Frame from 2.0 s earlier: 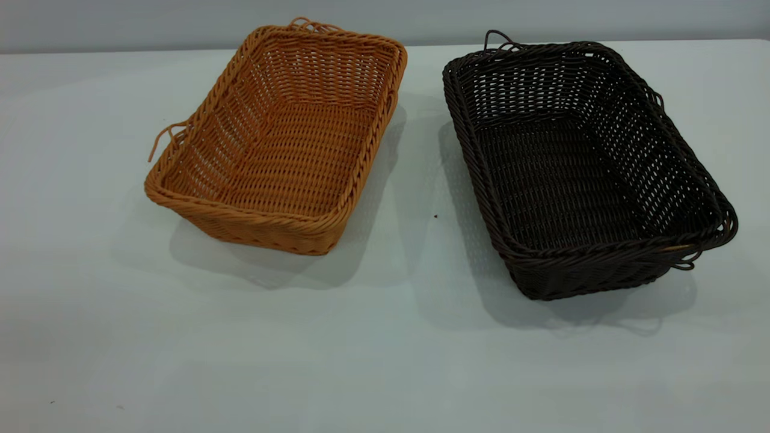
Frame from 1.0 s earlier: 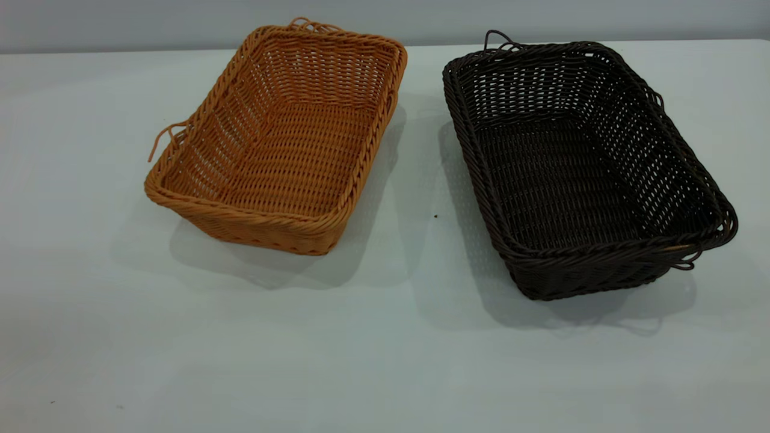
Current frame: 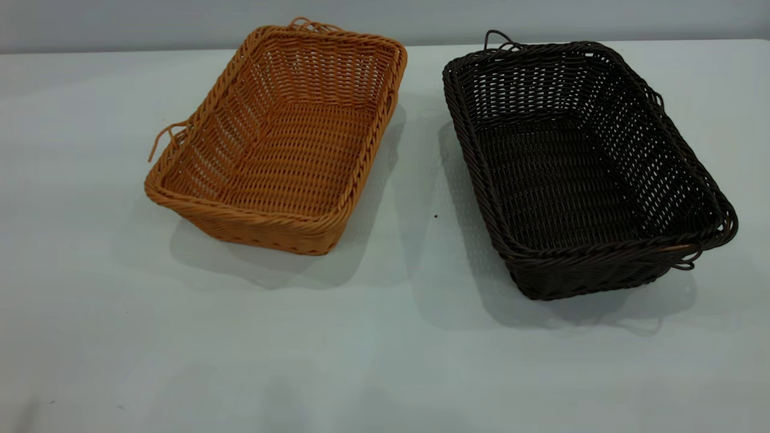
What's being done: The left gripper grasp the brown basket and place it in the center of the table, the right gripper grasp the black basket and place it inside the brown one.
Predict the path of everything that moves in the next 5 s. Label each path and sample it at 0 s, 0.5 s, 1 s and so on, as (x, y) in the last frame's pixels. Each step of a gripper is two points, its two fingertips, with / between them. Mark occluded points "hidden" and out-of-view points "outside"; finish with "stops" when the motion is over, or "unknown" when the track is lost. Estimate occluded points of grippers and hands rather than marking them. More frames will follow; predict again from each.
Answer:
brown wicker basket: (284, 142) (284, 142) (284, 142) (284, 142) (288, 141) (297, 110) (296, 64) (296, 57) (296, 58) (287, 49) (321, 115)
black wicker basket: (581, 167) (581, 167) (581, 167) (581, 167) (581, 167) (581, 167) (581, 167) (581, 166) (580, 164) (620, 130) (716, 37)
robot's left gripper: outside outside (103, 29)/(154, 34) (181, 93)/(224, 100) (228, 131)/(256, 136) (251, 93)/(256, 94) (247, 13)/(252, 14) (248, 9)/(253, 10) (248, 9)/(253, 10) (246, 9)/(251, 11) (295, 39)/(297, 43)
robot's right gripper: outside outside outside outside outside outside (687, 174)/(749, 234) (584, 222)/(633, 279) (560, 234)/(596, 284) (649, 240)/(655, 247) outside

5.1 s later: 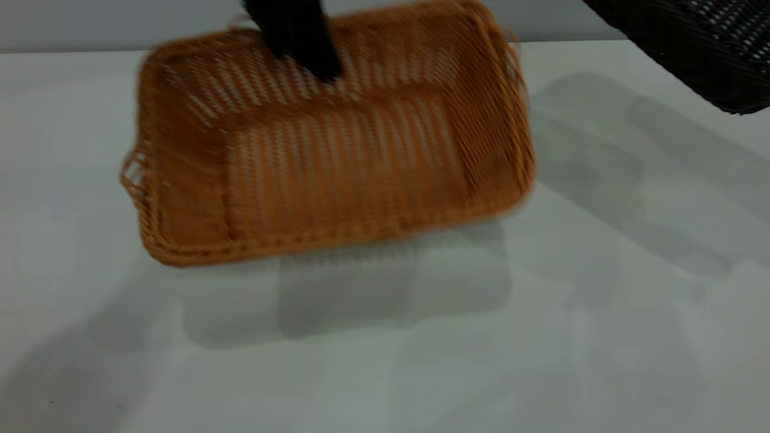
brown wicker basket: (333, 138) (404, 196) (406, 185) stops
black wicker basket: (744, 10) (737, 3) (723, 6) (611, 35) (470, 78) (407, 112) (409, 135) (405, 152) stops
robot's left gripper: (330, 67)/(330, 72) (417, 118)/(416, 130) (419, 65)/(426, 103) outside outside outside outside outside outside outside outside
robot's right gripper: outside outside outside (750, 63)/(754, 71) (612, 84)/(618, 88) (560, 120)/(567, 123) (550, 140)/(558, 144) (527, 126)/(573, 146) outside outside outside

